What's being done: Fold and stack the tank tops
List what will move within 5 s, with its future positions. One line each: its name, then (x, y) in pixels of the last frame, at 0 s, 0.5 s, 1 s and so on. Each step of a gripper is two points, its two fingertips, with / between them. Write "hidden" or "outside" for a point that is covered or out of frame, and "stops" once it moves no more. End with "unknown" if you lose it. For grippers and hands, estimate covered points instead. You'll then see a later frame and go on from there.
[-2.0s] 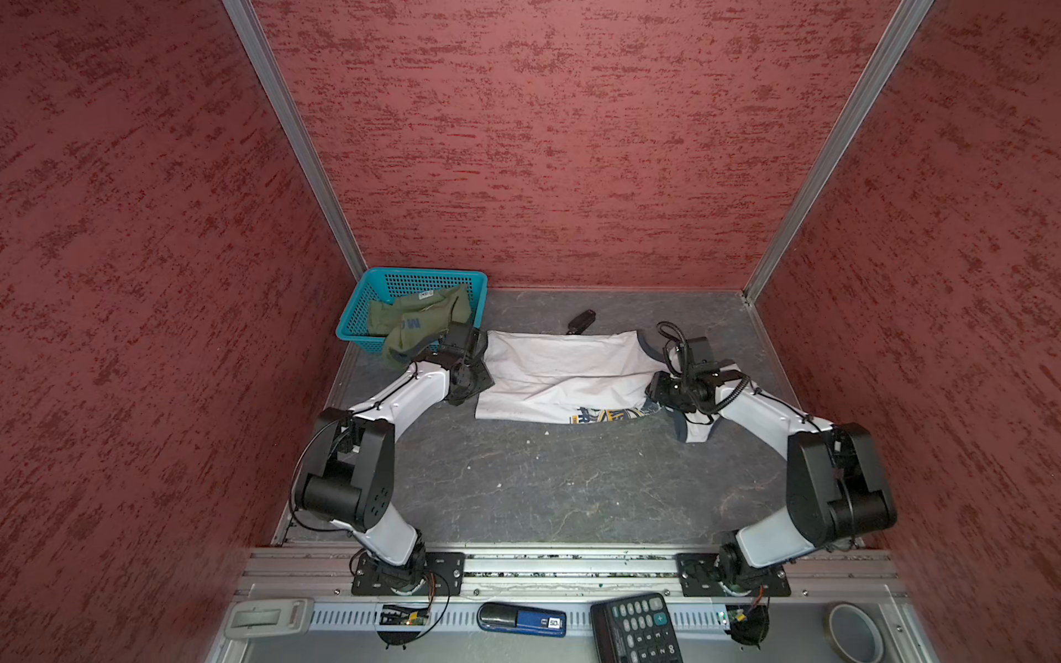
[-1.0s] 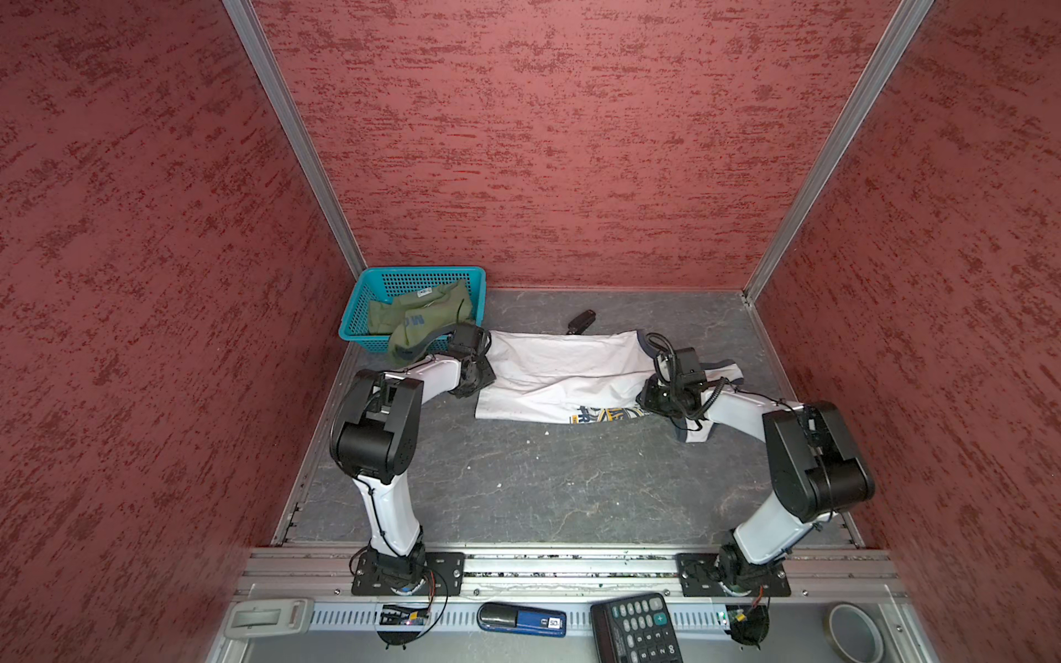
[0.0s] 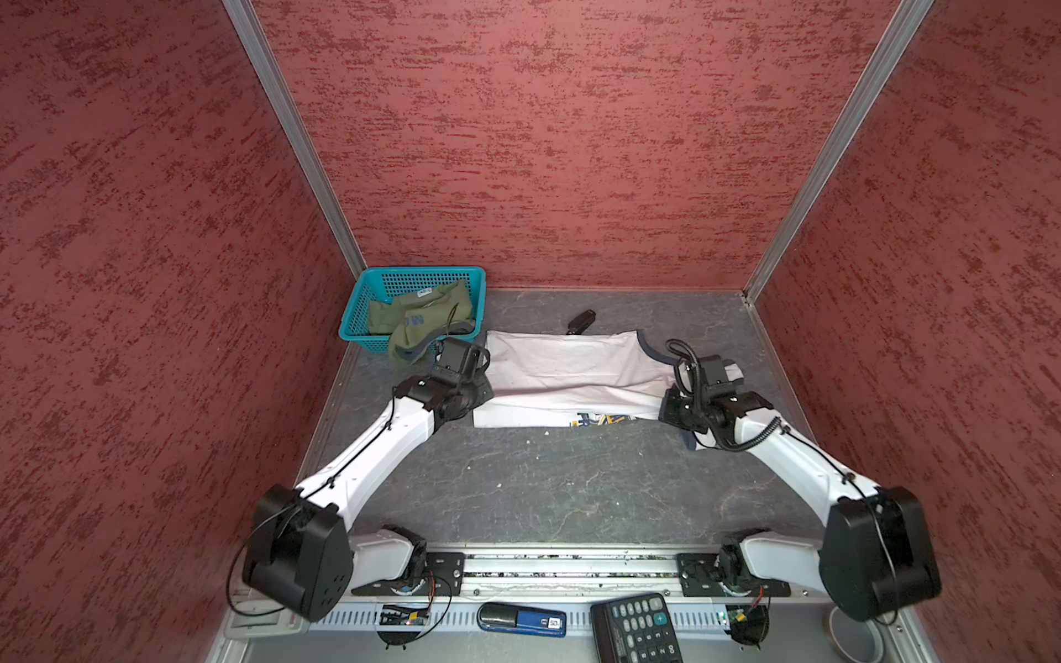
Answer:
white tank top with dark trim: (587, 383) (592, 418) (592, 418) (594, 419) (595, 423) (589, 429) (589, 429) (589, 424) (590, 419) stops
robot's left gripper: (479, 390)/(480, 390) (465, 491)/(483, 482) (498, 453)/(523, 446) (500, 460)/(529, 451) (487, 460)/(518, 447) (478, 475)/(516, 463) (529, 398)/(560, 394) (522, 380)/(548, 375) (519, 372)/(551, 365) (511, 441)/(549, 438) (496, 482)/(535, 475)
robot's right gripper: (662, 410)/(663, 411) (676, 473)/(688, 481) (682, 432)/(707, 449) (696, 405)/(724, 435) (723, 409)/(743, 445) (735, 408)/(758, 444) (671, 376)/(694, 394) (657, 365)/(678, 380) (657, 356)/(683, 373) (635, 431)/(667, 442) (624, 473)/(658, 486)

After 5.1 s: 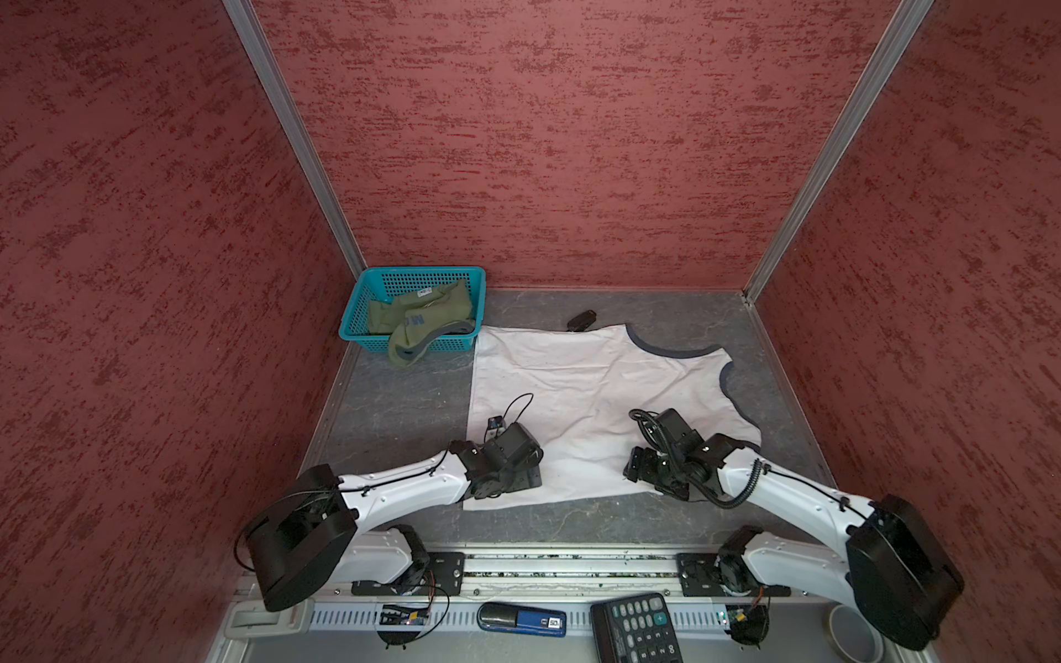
white tank top with dark trim: (594, 416) (600, 432) stops
robot's left gripper: (496, 483)/(536, 475) (500, 501)/(541, 494) (512, 402)/(553, 393) (504, 350)/(538, 342) (503, 345)/(536, 336) (505, 341)/(537, 332) (501, 339)/(528, 331) (499, 338)/(518, 331) (505, 338)/(512, 335) (505, 332)/(506, 331) (496, 328)/(497, 327)
robot's right gripper: (626, 473)/(658, 487) (643, 494)/(681, 513) (649, 404)/(686, 419) (646, 332)/(670, 344) (634, 332)/(644, 337) (646, 344)/(646, 344) (659, 351)/(659, 351) (660, 350)/(660, 351) (660, 351)/(660, 351) (660, 348)/(660, 348) (653, 339)/(653, 340)

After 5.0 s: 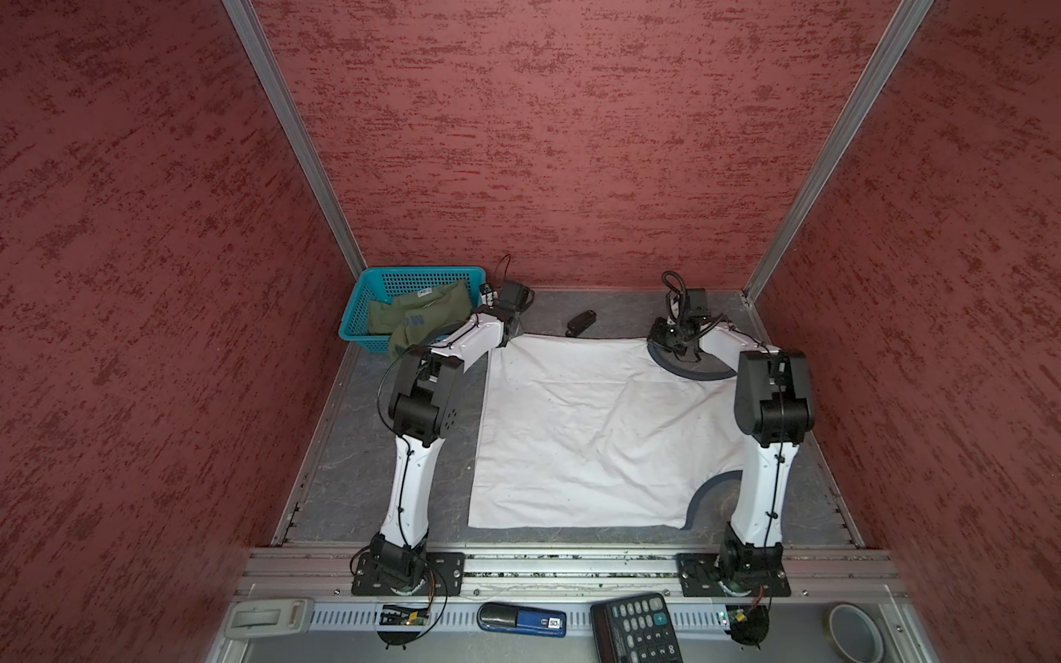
robot's left gripper: (496, 328)/(498, 328) (495, 329)/(497, 328) (488, 340)/(490, 340) (488, 356)/(491, 356) (483, 395)/(495, 391) (472, 398)/(492, 390) (482, 404)/(493, 399) (486, 405)/(487, 404) (477, 418)/(484, 415) (462, 411)/(480, 404) (503, 400)/(523, 394)
robot's right gripper: (652, 338)/(653, 339) (650, 333)/(650, 333) (654, 358)/(654, 358) (661, 372)/(662, 373) (658, 407)/(663, 410) (654, 391)/(670, 402) (652, 402)/(663, 409) (659, 403)/(659, 403) (661, 423)/(663, 425) (665, 400)/(684, 411) (641, 394)/(659, 404)

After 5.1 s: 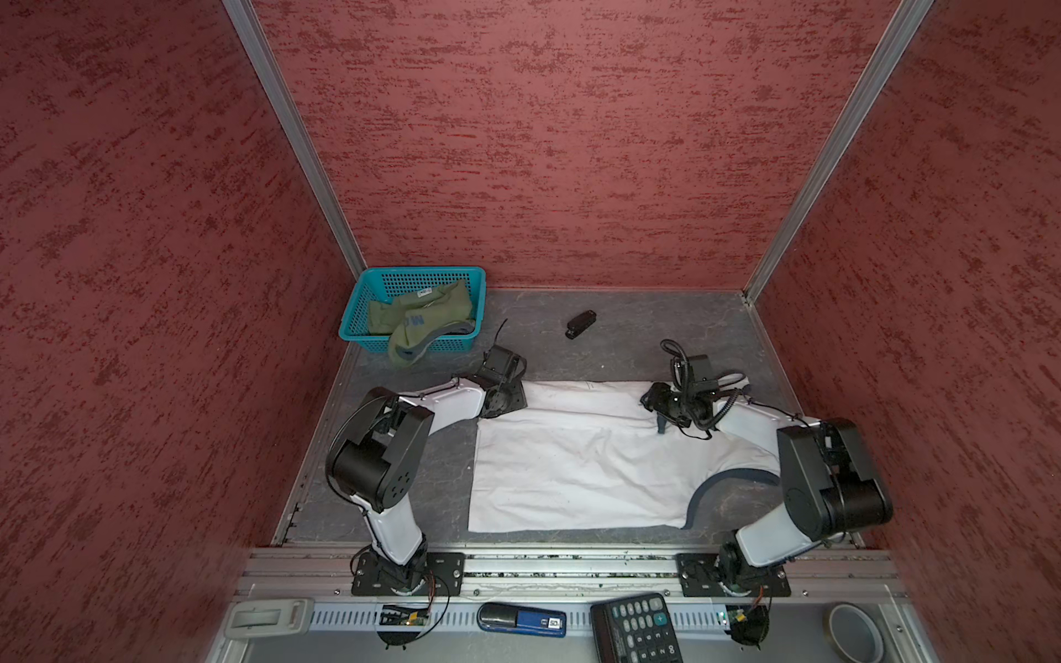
robot's left gripper: (501, 404)/(521, 398) (485, 410)/(506, 401) (470, 418)/(491, 407) stops
robot's right gripper: (642, 399)/(660, 409) (683, 376)/(700, 389) (694, 344)/(709, 358) (691, 358)/(705, 372) (693, 363)/(707, 376) (701, 365)/(713, 377) stops

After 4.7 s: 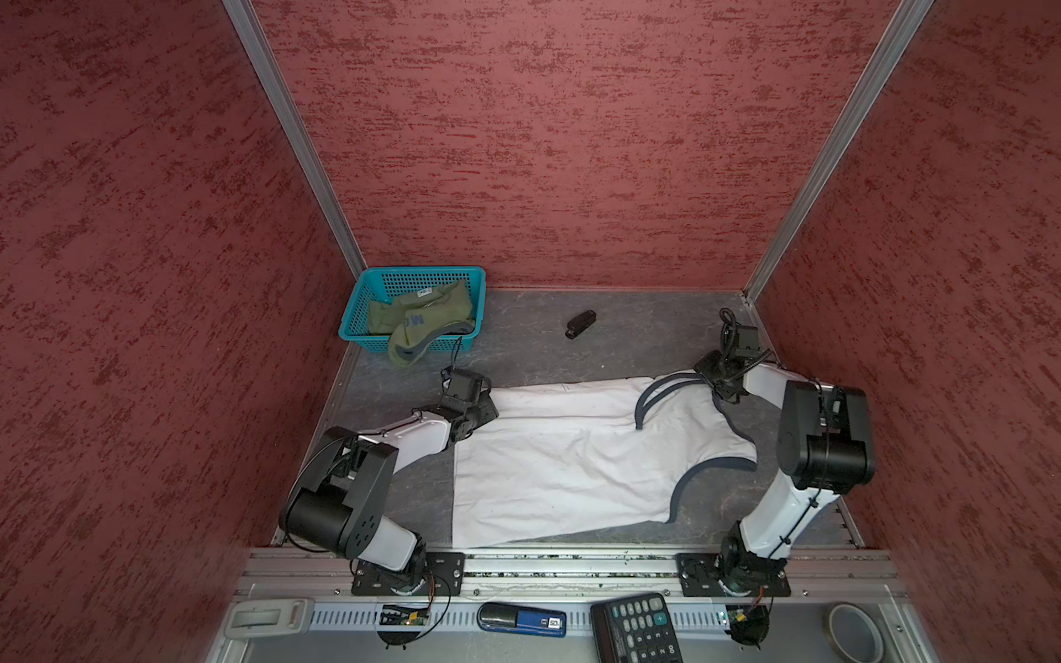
robot's left gripper: (469, 418)/(491, 407) (469, 418)/(491, 407) (469, 418)/(491, 407) (469, 418)/(491, 407) (469, 419)/(492, 407) (462, 429)/(494, 414) (474, 423)/(508, 411) (492, 423)/(524, 413) (488, 417)/(518, 404) (487, 415)/(517, 402) (486, 396)/(516, 382)
robot's right gripper: (700, 367)/(714, 382) (703, 370)/(712, 379) (715, 375)/(716, 376) (721, 376)/(721, 376) (723, 371)/(725, 375) (725, 351)/(742, 374) (716, 365)/(733, 387) (670, 385)/(684, 398) (674, 388)/(680, 394) (672, 385)/(679, 392) (669, 364)/(678, 372)

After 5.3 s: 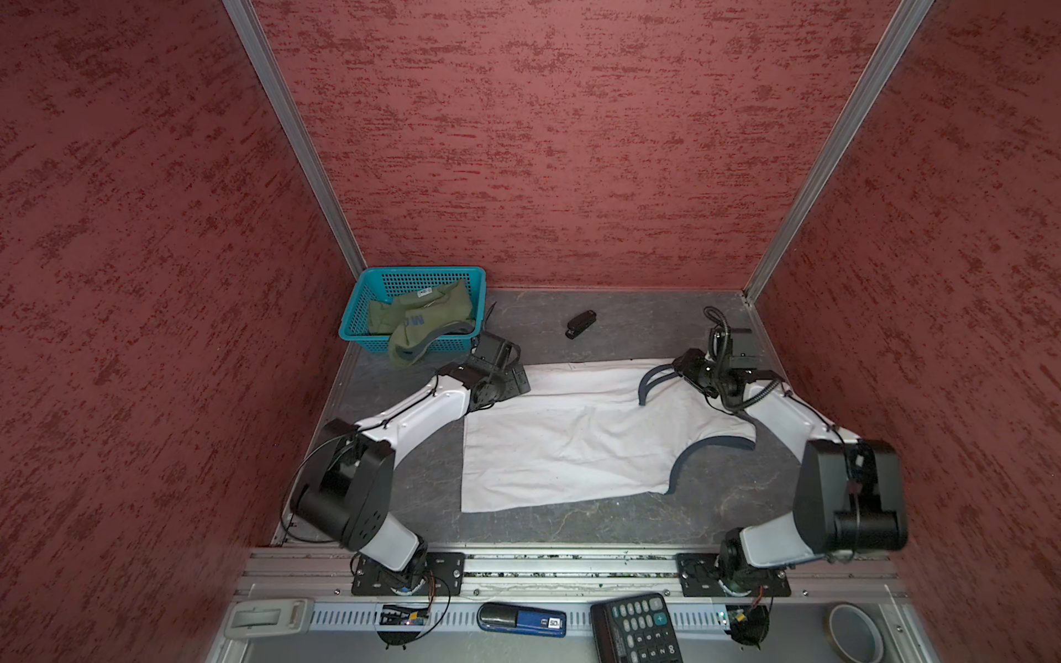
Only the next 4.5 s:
white tank top with dark trim: (592, 429) (592, 429) (592, 429) (592, 428) (593, 425) (599, 412) stops
robot's left gripper: (486, 394)/(522, 381) (452, 493)/(488, 478) (454, 525)/(481, 510) (468, 509)/(480, 501) (469, 498)/(475, 495) (469, 446)/(474, 442) (468, 418)/(471, 415) (462, 415)/(466, 412) (457, 414)/(467, 406) (466, 422)/(485, 411)
robot's right gripper: (672, 363)/(687, 374) (648, 463)/(664, 472) (666, 490)/(680, 501) (666, 493)/(674, 500) (665, 480)/(667, 482) (658, 429)/(660, 430) (645, 399)/(647, 400) stops

